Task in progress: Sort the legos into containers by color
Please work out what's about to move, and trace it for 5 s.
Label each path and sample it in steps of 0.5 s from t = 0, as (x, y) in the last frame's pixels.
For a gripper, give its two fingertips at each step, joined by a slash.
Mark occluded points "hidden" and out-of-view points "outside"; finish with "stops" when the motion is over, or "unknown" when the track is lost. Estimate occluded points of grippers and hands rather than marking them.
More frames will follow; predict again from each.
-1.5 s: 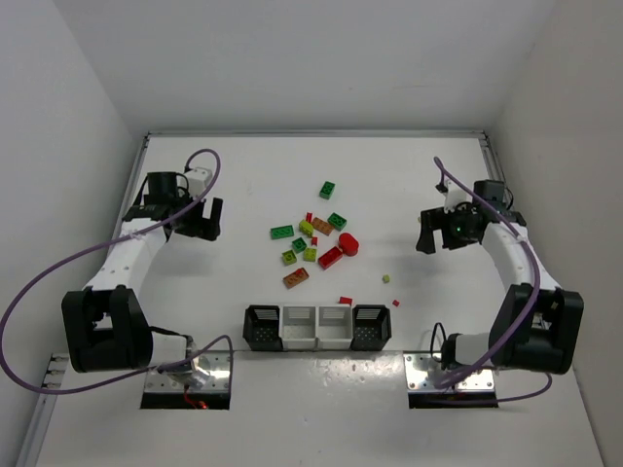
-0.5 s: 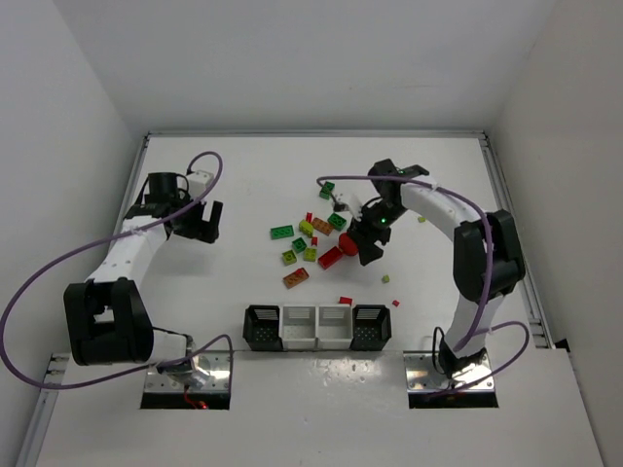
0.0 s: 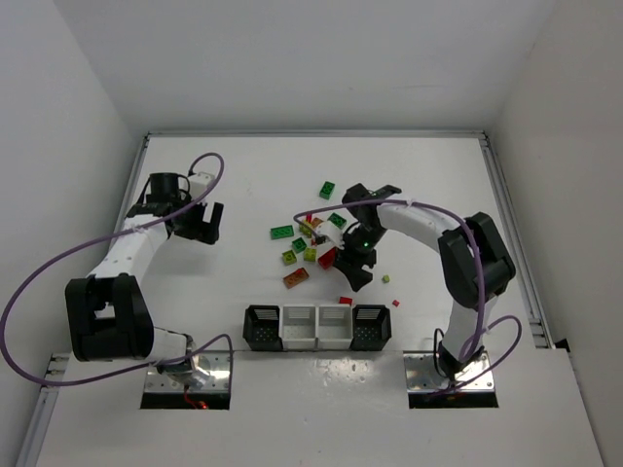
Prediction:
small red sloped brick: (346, 301) (345, 300) (345, 300) (345, 300) (342, 281) (339, 260) (339, 245) (375, 289) (372, 312) (365, 333) (364, 331)
robot's left gripper: (189, 228)/(218, 237) (188, 234)/(217, 243) (187, 234)/(215, 243) (184, 234)/(213, 243) (184, 235)/(213, 244) (179, 234)/(209, 241) stops
robot's right gripper: (355, 290)/(356, 271) (350, 303)/(351, 284) (345, 307)/(346, 291) (346, 305)/(347, 295) (344, 301)/(345, 294) (340, 264)/(342, 257) (344, 250)/(346, 243) (384, 297)/(384, 289) (381, 316)/(381, 308) (364, 304)/(364, 288) (337, 254)/(352, 235)

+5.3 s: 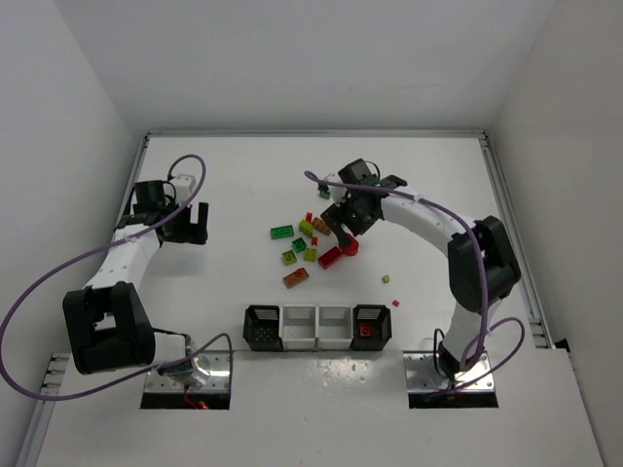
rounded red brick: (349, 244) (349, 244) (351, 242) (356, 234) (361, 271) (365, 316) (369, 327) stops
long red brick: (330, 258) (330, 258) (347, 255) (374, 269) hidden hidden hidden (384, 274) stops
tiny lime brick: (386, 278) (386, 278) (386, 278) (402, 287) (408, 291) stops
robot's left gripper: (176, 232)/(207, 236) (174, 232)/(205, 235) (174, 232)/(205, 235) (175, 232)/(206, 236) (179, 222)/(209, 227) (182, 217)/(212, 224) (181, 217)/(211, 223) (180, 217)/(211, 223) (180, 217)/(210, 223) (186, 224)/(215, 230) (189, 228)/(217, 234)
robot's right gripper: (342, 243)/(361, 226) (338, 248)/(357, 232) (346, 245)/(355, 238) (351, 242)/(360, 234) (364, 276)/(366, 263) (368, 320)/(366, 306) (370, 322)/(369, 304) (365, 290)/(369, 268) (388, 270)/(398, 249) (396, 282)/(386, 256) (392, 281)/(379, 256)

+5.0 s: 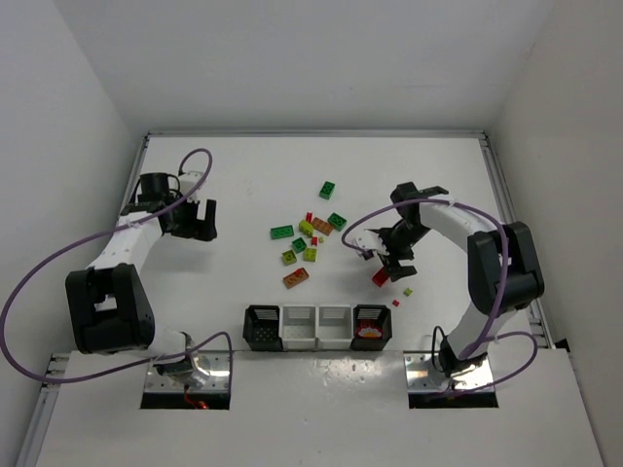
long red brick: (384, 274) (384, 274) (379, 275) (374, 287) (370, 302) (370, 322) stops
robot's right gripper: (391, 281)/(378, 256) (390, 288)/(377, 265) (383, 276)/(380, 267) (379, 244)/(377, 233) (376, 312)/(370, 301) (373, 327)/(367, 317) (376, 330)/(366, 305) (385, 295)/(386, 284) (404, 301)/(406, 293) (397, 302)/(402, 293) (395, 306)/(400, 297)

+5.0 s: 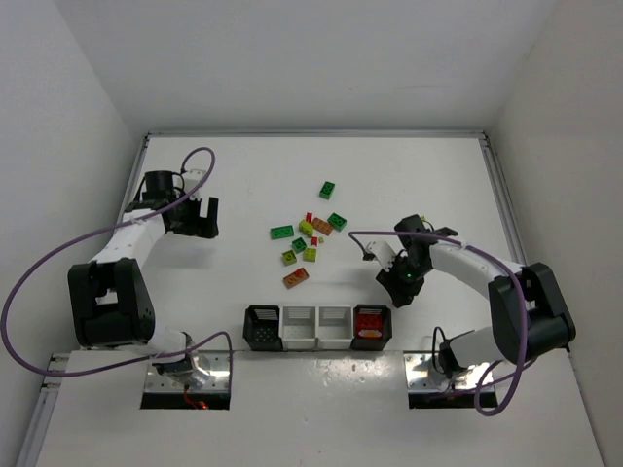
robot's left gripper: (190, 227)/(219, 232) (190, 227)/(219, 232) (191, 228)/(219, 233) (191, 229)/(219, 234) (191, 229)/(219, 234) (190, 228)/(218, 233) (193, 227)/(221, 232) (200, 215)/(228, 222) (245, 194)/(267, 204) (292, 194)/(311, 205) (296, 203)/(313, 213)
robot's right gripper: (395, 306)/(400, 297) (393, 310)/(398, 301) (394, 308)/(398, 301) (395, 304)/(397, 301) (395, 291)/(397, 288) (391, 260)/(392, 257) (381, 312)/(380, 309) (376, 323)/(373, 314) (374, 274)/(377, 266) (407, 255)/(420, 248) (418, 244)/(432, 242)

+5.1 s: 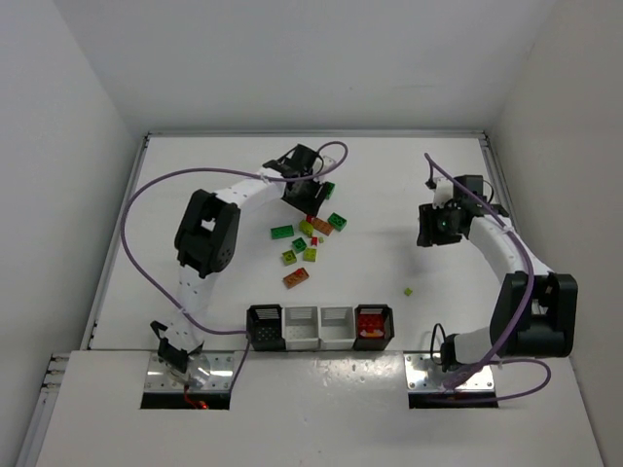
small narrow red brick: (309, 217) (309, 217) (307, 217) (306, 217) (303, 214) (298, 210) (295, 208) (295, 208) (294, 208) hidden (336, 267)
robot's left gripper: (301, 207)/(317, 216) (306, 212)/(318, 219) (304, 211)/(316, 217) (301, 209)/(313, 215) (294, 204)/(306, 210) (289, 201)/(302, 207) (292, 198)/(304, 204) (291, 202)/(302, 207) (292, 207)/(297, 209) (292, 203)/(295, 205) (329, 269)/(331, 273)

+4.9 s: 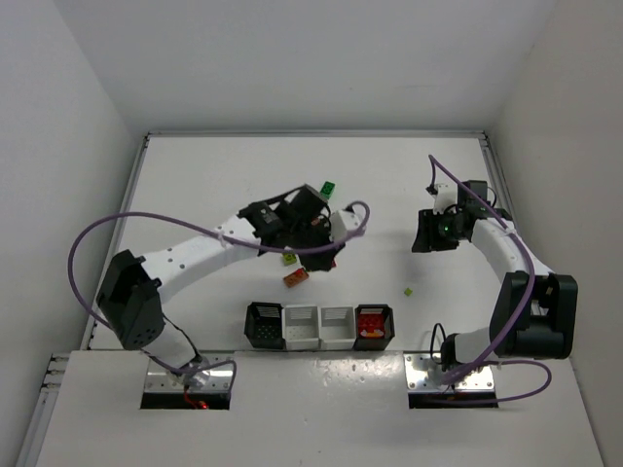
small narrow red brick: (333, 264) (357, 293) (372, 318) stops
robot's left gripper: (329, 265)/(330, 269) (355, 299)/(355, 304) (370, 319)/(370, 324) (369, 293)/(372, 310) (321, 215)/(330, 224) (319, 233)/(326, 239) (319, 238)/(328, 246) (311, 232)/(322, 240) (310, 233)/(321, 240) (312, 239)/(323, 247) (314, 240)/(321, 245)

